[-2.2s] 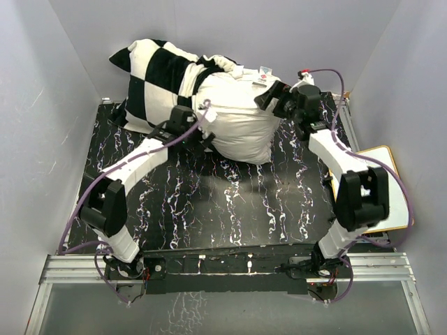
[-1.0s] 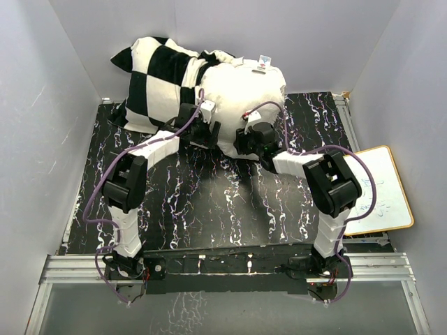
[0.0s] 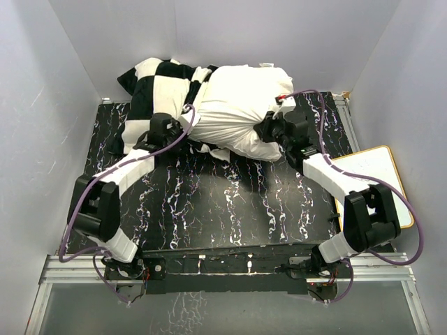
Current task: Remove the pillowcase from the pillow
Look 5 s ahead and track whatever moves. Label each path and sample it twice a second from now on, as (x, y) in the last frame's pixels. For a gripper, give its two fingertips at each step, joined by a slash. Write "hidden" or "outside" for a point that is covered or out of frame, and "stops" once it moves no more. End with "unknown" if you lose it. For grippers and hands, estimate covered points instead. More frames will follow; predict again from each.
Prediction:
white pillow: (215, 108) (225, 113) (234, 112) (224, 122) (214, 133) (207, 141) (205, 144) (202, 146) stops
black-and-white checkered pillowcase: (163, 101) (178, 115) (185, 119) (176, 127) (168, 136) (161, 144) (156, 150) (152, 154) (148, 157) stops
robot's left gripper: (181, 134)/(182, 135) (145, 128)/(159, 141) (144, 86)/(163, 98) (176, 87)/(192, 97) (175, 117)/(187, 130) (187, 90)/(202, 104) (183, 115)/(194, 126) (180, 118)/(191, 129) (177, 125)/(187, 136) (168, 115)/(184, 131) (120, 126)/(137, 138)
robot's right gripper: (257, 125)/(259, 125) (269, 121)/(271, 121) (275, 89)/(293, 91) (260, 59)/(282, 63) (244, 112)/(258, 110) (220, 151)/(233, 143) (256, 106)/(278, 111) (239, 110)/(255, 117) (218, 109)/(229, 114) (235, 110)/(236, 110) (270, 94)/(271, 94)

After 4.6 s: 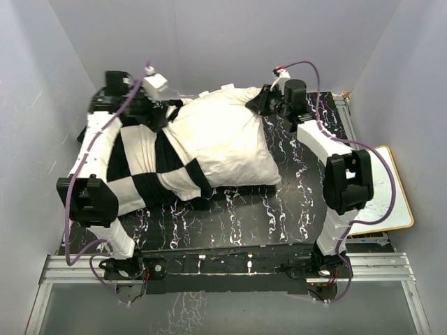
white pillow: (200, 147) (200, 145) (203, 146) (202, 148) (202, 149) (205, 149) (223, 148) (225, 148) (226, 149) (226, 150) (219, 152)
black-and-white checkered pillowcase: (148, 161) (148, 159) (151, 161) (152, 163) (154, 165) (156, 165) (171, 170) (176, 177) (179, 184) (180, 188) (172, 182)
robot's left gripper: (151, 110)/(167, 125) (125, 127)/(140, 140) (142, 134)/(154, 149) (142, 135)/(153, 150) (143, 135)/(154, 150) (146, 125)/(160, 142) (186, 151)/(195, 164) (198, 154)/(205, 168) (194, 156)/(200, 171) (187, 162)/(194, 176) (177, 149)/(187, 166)
robot's right gripper: (247, 104)/(248, 104) (262, 89)/(276, 90) (240, 104)/(252, 110) (216, 119)/(217, 118) (204, 123)/(209, 119) (235, 115)/(238, 114) (269, 96)/(271, 96) (269, 96)/(286, 100) (253, 107)/(255, 110) (228, 119)/(230, 113) (230, 117)/(231, 116)

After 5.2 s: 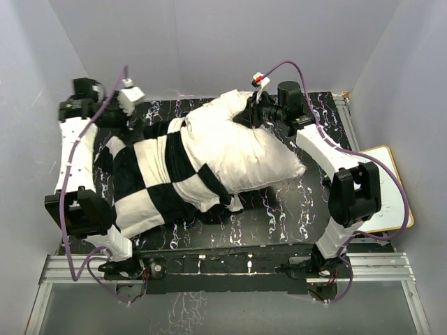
white pillow: (214, 154) (217, 151) (265, 141) (262, 142) (256, 144) (251, 145) (253, 147) (255, 145) (261, 138) (261, 134) (253, 133)
black-and-white checkered pillowcase: (166, 176) (168, 172) (223, 173) (218, 171) (203, 169) (190, 167) (190, 167) (192, 163) (209, 145) (213, 136) (197, 134)
robot's left gripper: (132, 122)/(146, 139) (120, 156)/(130, 169) (179, 156)/(186, 172) (151, 156)/(161, 169) (153, 167)/(153, 167) (110, 159)/(110, 160) (102, 158)/(102, 158) (98, 152)/(103, 157) (159, 163)/(167, 183) (158, 164)/(169, 183) (143, 170)/(144, 171)
robot's right gripper: (233, 119)/(235, 117) (245, 114)/(247, 113) (293, 92)/(297, 92) (289, 94)/(292, 93) (293, 97)/(296, 97) (284, 108)/(287, 108) (294, 110)/(297, 111) (298, 110)/(302, 111) (328, 106)/(331, 107) (319, 106)/(322, 107) (317, 108)/(321, 109)

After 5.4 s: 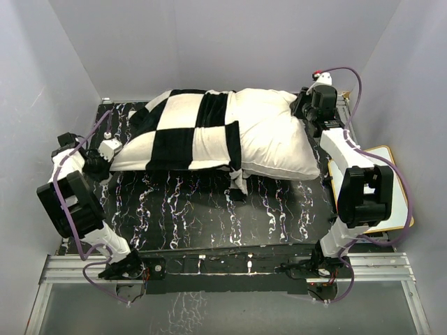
white pillow: (247, 133) (245, 136) (240, 137) (234, 136) (236, 132) (235, 129) (234, 130) (232, 131) (227, 131) (211, 126) (214, 125)
black-and-white checkered pillowcase: (186, 133) (184, 135) (181, 135) (179, 135) (181, 135) (179, 134) (174, 138) (174, 140) (173, 141) (167, 136) (166, 137)
robot's left gripper: (106, 177)/(107, 177) (119, 171)/(119, 171) (124, 170)/(124, 170) (135, 172)/(136, 172) (130, 174)/(130, 175) (86, 179)/(87, 180) (86, 182)/(86, 182) (112, 168)/(112, 169) (112, 169)/(113, 170) (115, 169)/(115, 170) (109, 167)/(110, 167)
robot's right gripper: (294, 105)/(297, 105) (308, 127)/(330, 137) (282, 160)/(299, 170) (248, 160)/(261, 165) (272, 147)/(273, 148) (290, 140)/(292, 141) (296, 132)/(303, 136) (302, 151)/(318, 167) (287, 150)/(289, 168) (254, 136)/(257, 150) (264, 139)/(266, 141)

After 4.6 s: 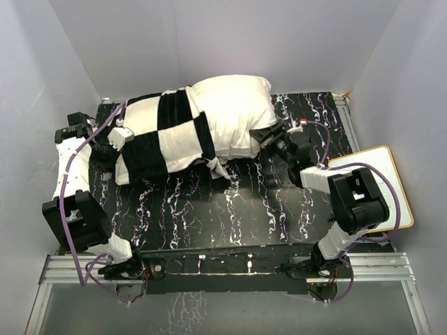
white pillow: (208, 123) (215, 125) (231, 128) (264, 136) (261, 131) (267, 139) (266, 149) (260, 160) (257, 165) (235, 145) (234, 131)
black-and-white checkered pillowcase: (166, 135) (166, 137) (171, 138) (207, 156) (213, 152) (216, 161) (212, 171) (206, 187) (200, 194) (177, 148) (178, 146)
robot's left gripper: (114, 169)/(115, 170) (102, 167)/(103, 168) (73, 187)/(74, 188) (73, 182)/(89, 197) (151, 124)/(165, 134) (186, 148)/(196, 155) (183, 148)/(194, 160) (195, 142)/(207, 148) (204, 162)/(205, 161) (192, 106)/(193, 107) (187, 119)/(188, 121)
robot's right gripper: (249, 132)/(254, 141) (270, 138)/(272, 139) (294, 140)/(296, 142) (323, 141)/(325, 143) (314, 123)/(336, 136) (308, 62)/(335, 73) (274, 110)/(293, 112) (260, 124)/(279, 124) (257, 130)/(276, 129) (251, 120)/(275, 116) (271, 108)/(295, 109)

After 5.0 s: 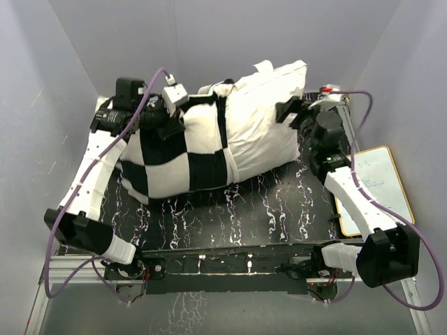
white pillow: (234, 130) (237, 142) (239, 145) (235, 155) (231, 164) (224, 164) (221, 161) (218, 143) (224, 140) (230, 139) (234, 135)
black-and-white checkered pillowcase: (178, 147) (181, 156) (182, 159) (180, 163) (181, 162) (175, 145) (173, 141) (176, 143) (176, 144) (177, 145) (181, 142)
robot's left gripper: (186, 126)/(187, 128) (192, 151)/(192, 152) (194, 161)/(195, 162) (194, 165)/(194, 166) (195, 164)/(195, 165) (186, 138)/(187, 139) (187, 136)/(188, 137) (184, 148)/(185, 150) (119, 116)/(138, 136) (117, 150)/(128, 165) (87, 162)/(87, 163)
robot's right gripper: (277, 103)/(301, 106) (285, 75)/(307, 85) (281, 86)/(304, 95) (262, 116)/(277, 116) (264, 148)/(279, 135) (257, 176)/(265, 154) (230, 173)/(243, 153) (265, 123)/(268, 122) (285, 119)/(289, 119) (286, 116)/(289, 116) (288, 108)/(291, 108)

